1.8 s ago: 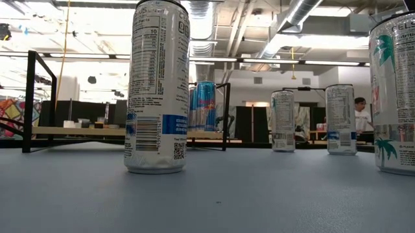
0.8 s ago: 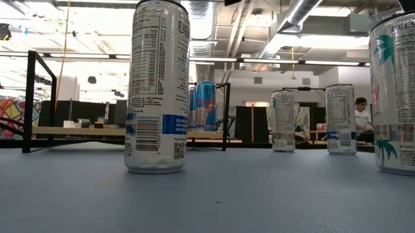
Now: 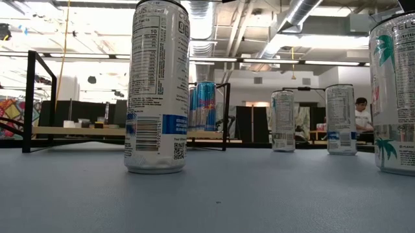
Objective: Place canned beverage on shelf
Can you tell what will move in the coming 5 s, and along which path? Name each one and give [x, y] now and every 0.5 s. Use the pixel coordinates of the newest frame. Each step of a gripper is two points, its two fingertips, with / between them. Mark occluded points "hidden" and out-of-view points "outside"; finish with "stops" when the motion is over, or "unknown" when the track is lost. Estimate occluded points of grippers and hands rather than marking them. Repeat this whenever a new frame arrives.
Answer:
white Celsius can: hidden hidden hidden hidden hidden hidden [178, 16] hidden [180, 74] [184, 85] hidden
left gripper: outside outside outside outside outside outside [186, 15]/[165, 17] [186, 42]/[164, 44] [192, 58]/[170, 61] [191, 71]/[169, 73] [184, 77]/[161, 79]

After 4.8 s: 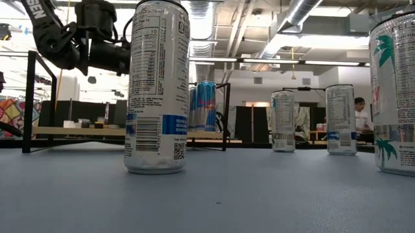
left gripper: [184, 76]/[161, 78] [184, 77]/[161, 79] [184, 80]/[161, 82] [184, 82]/[160, 84] [184, 84]/[160, 86] [183, 89]/[156, 91] [182, 97]/[152, 98] [181, 103]/[147, 103] [179, 102]/[144, 102] [174, 105]/[140, 104] [170, 108]/[137, 107]

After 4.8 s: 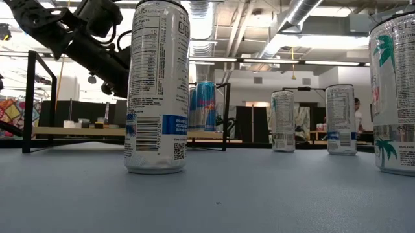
Celsius Peach Vibe can: hidden hidden hidden hidden hidden hidden hidden hidden [0, 23] [0, 36] hidden
left gripper: [169, 111]/[136, 110] [172, 104]/[139, 104] [176, 99]/[142, 100] outside outside outside outside outside outside outside outside

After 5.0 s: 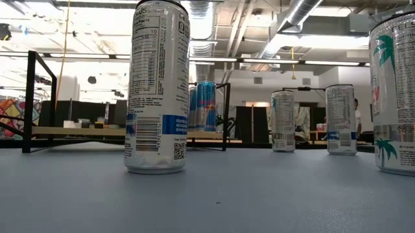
Celsius Peach Vibe can: hidden hidden [0, 78] [32, 79] [96, 68] [119, 82] [120, 92] [121, 100] [121, 100] [122, 100] [125, 100]
left gripper: outside outside [48, 36]/[0, 13] [70, 15]/[22, 6] [121, 32]/[77, 33] [134, 53]/[107, 57] [133, 65]/[108, 68] [135, 77]/[109, 80] [139, 76]/[111, 80] [143, 68]/[111, 71] [146, 66]/[114, 70]

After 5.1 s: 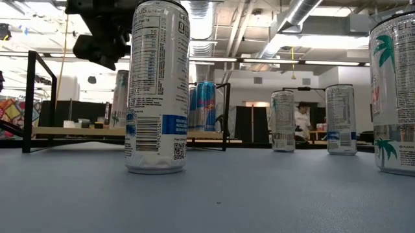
left gripper: [147, 66]/[115, 70] [145, 65]/[113, 69] [125, 66]/[101, 63] [122, 69]/[100, 70] [118, 69]/[105, 70] [118, 68]/[109, 67] [125, 62]/[115, 60] [127, 52]/[108, 49] [123, 54]/[98, 52] [123, 59]/[98, 57] [120, 71]/[93, 69]

